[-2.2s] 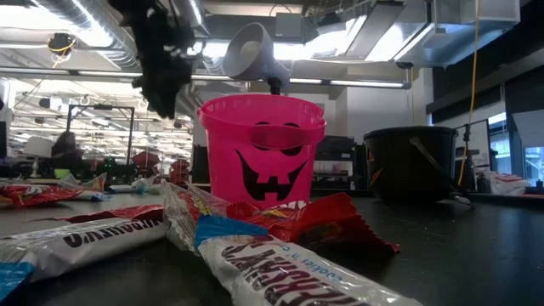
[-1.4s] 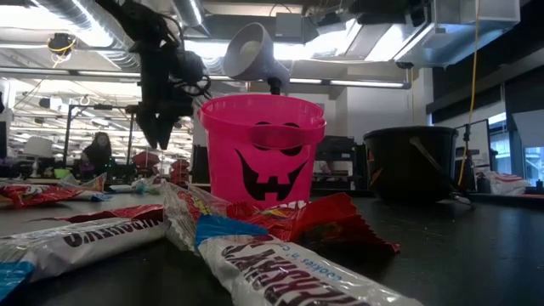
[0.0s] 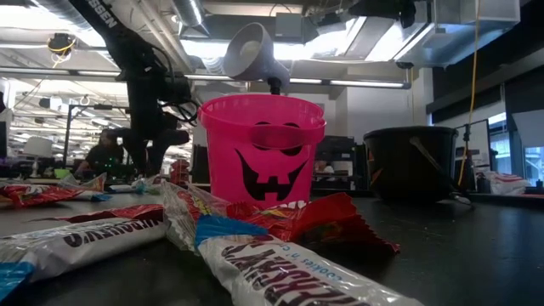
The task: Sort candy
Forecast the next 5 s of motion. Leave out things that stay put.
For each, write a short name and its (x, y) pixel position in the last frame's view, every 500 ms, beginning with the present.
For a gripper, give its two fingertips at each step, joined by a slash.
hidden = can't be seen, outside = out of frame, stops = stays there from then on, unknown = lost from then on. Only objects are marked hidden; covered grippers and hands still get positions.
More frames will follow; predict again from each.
green and white wrapped candy: (146, 184) (144, 187) (146, 180) (170, 124) (209, 52) (246, 45) (266, 71) hidden hidden hidden hidden
left gripper: (142, 176)/(154, 177) (141, 187)/(152, 187) (148, 177)/(156, 178) (171, 120)/(176, 120) (205, 47)/(211, 45) (251, 37)/(256, 35) (256, 63)/(264, 55) (253, 81)/(264, 70) (199, 76)/(207, 71) (182, 130)/(189, 127) (157, 165)/(171, 163)
right gripper: (348, 13)/(354, 3) (348, 13)/(355, 3) (344, 15)/(350, 5) (340, 14)/(346, 4) (335, 10)/(341, 2) (330, 3)/(337, 0) (333, 0)/(339, 0) (336, 0)/(342, 0) (335, 0)/(342, 0) (315, 20)/(318, 9) (311, 4)/(315, 1)

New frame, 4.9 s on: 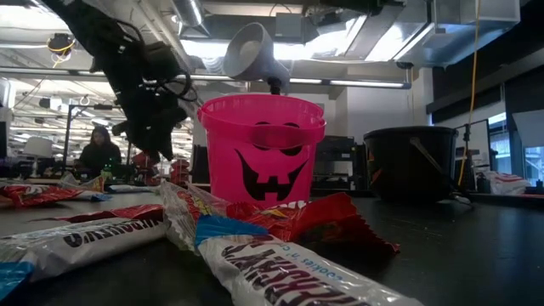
small yellow wrapped candy: hidden hidden hidden hidden (158, 191) (160, 191) (179, 155) (211, 99) (250, 49) hidden hidden
left gripper: (157, 162)/(171, 161) (155, 174)/(170, 171) (153, 186)/(170, 182) (155, 189)/(169, 186) (154, 190)/(162, 189) (157, 192)/(163, 190) (178, 158)/(183, 155) (210, 102)/(215, 98) (248, 52)/(253, 46) (254, 81)/(261, 72) (217, 90)/(226, 84)
right gripper: (311, 2)/(316, 0) (310, 12)/(312, 5) (308, 22)/(307, 9) (304, 16)/(303, 6) (301, 12)/(301, 3) (300, 11)/(301, 2) (301, 6)/(303, 1) (302, 3)/(304, 0) outside outside outside

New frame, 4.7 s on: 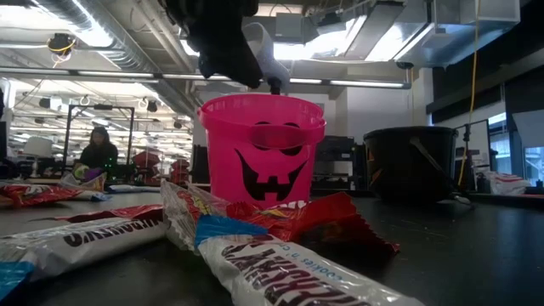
white wrapped candy bar: (127, 189) (127, 189) (127, 189) (127, 189) (127, 189) (127, 189) (127, 189) (129, 190) (139, 185) (157, 144) (189, 63)
left gripper: (254, 88)/(263, 78) (193, 91)/(201, 88) (157, 133)/(167, 131) (116, 178)/(130, 177) (118, 178)/(137, 178) (116, 182)/(135, 182) (116, 190)/(135, 192) (122, 194)/(128, 194) (131, 184)/(136, 184) (150, 142)/(156, 142) (183, 65)/(188, 63)

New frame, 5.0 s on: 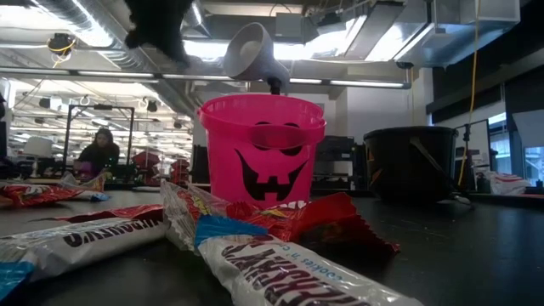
white wrapped candy bar: (189, 63) (243, 7) (275, 7) (280, 7) (280, 7) (295, 10) (342, 29) (393, 63) (410, 81) hidden hidden
left gripper: (183, 65)/(188, 63) (236, 8)/(241, 5) (264, 12)/(268, 8) (266, 13)/(271, 9) (267, 12)/(271, 7) (266, 12)/(271, 6) outside outside outside outside (162, 129)/(172, 130)
right gripper: outside (332, 0)/(335, 0) (298, 11)/(302, 0) (293, 10)/(296, 0) (292, 5)/(295, 0) (303, 2)/(306, 0) (343, 15)/(346, 12) (392, 44)/(392, 24) (403, 62)/(404, 15) (395, 61)/(398, 22) (391, 55)/(384, 40)

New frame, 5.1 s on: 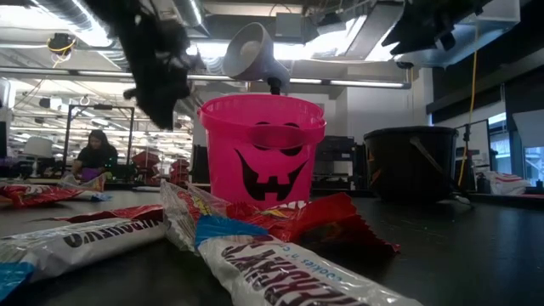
white and blue wrapped candy bar: (145, 190) (145, 190) (145, 190) (145, 190) (145, 190) (145, 190) (145, 190) (143, 183) (149, 148) (170, 65) hidden
left gripper: (162, 129)/(172, 130) (141, 179)/(155, 178) (141, 186)/(158, 186) (145, 183)/(159, 181) (146, 178)/(159, 175) (138, 183)/(151, 182) (128, 194)/(141, 195) (133, 189)/(141, 189) (144, 158)/(150, 158) (167, 83)/(173, 82) outside
right gripper: (390, 54)/(381, 45) (381, 41)/(374, 29) (380, 41)/(373, 28) (377, 43)/(371, 30) (370, 46)/(365, 32) (364, 46)/(360, 29) (364, 45)/(360, 29) (364, 45)/(360, 29) (361, 34)/(358, 21) (354, 3)/(355, 0) outside

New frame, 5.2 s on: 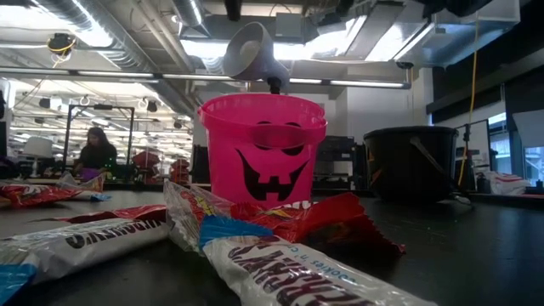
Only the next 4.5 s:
white and blue wrapped candy bar: hidden hidden (299, 3) (330, 10) (360, 18) (394, 33) (427, 52) hidden hidden hidden
left gripper: outside (285, 1)/(289, 0) (294, 3)/(299, 0) outside outside outside outside outside (166, 28)/(179, 31) (134, 124)/(160, 126)
right gripper: outside (298, 0)/(301, 0) (299, 3)/(303, 0) (326, 5)/(329, 2) (353, 8)/(356, 4) (384, 20)/(386, 15) (408, 43)/(411, 29) (389, 32)/(399, 2) (377, 0)/(383, 0) outside

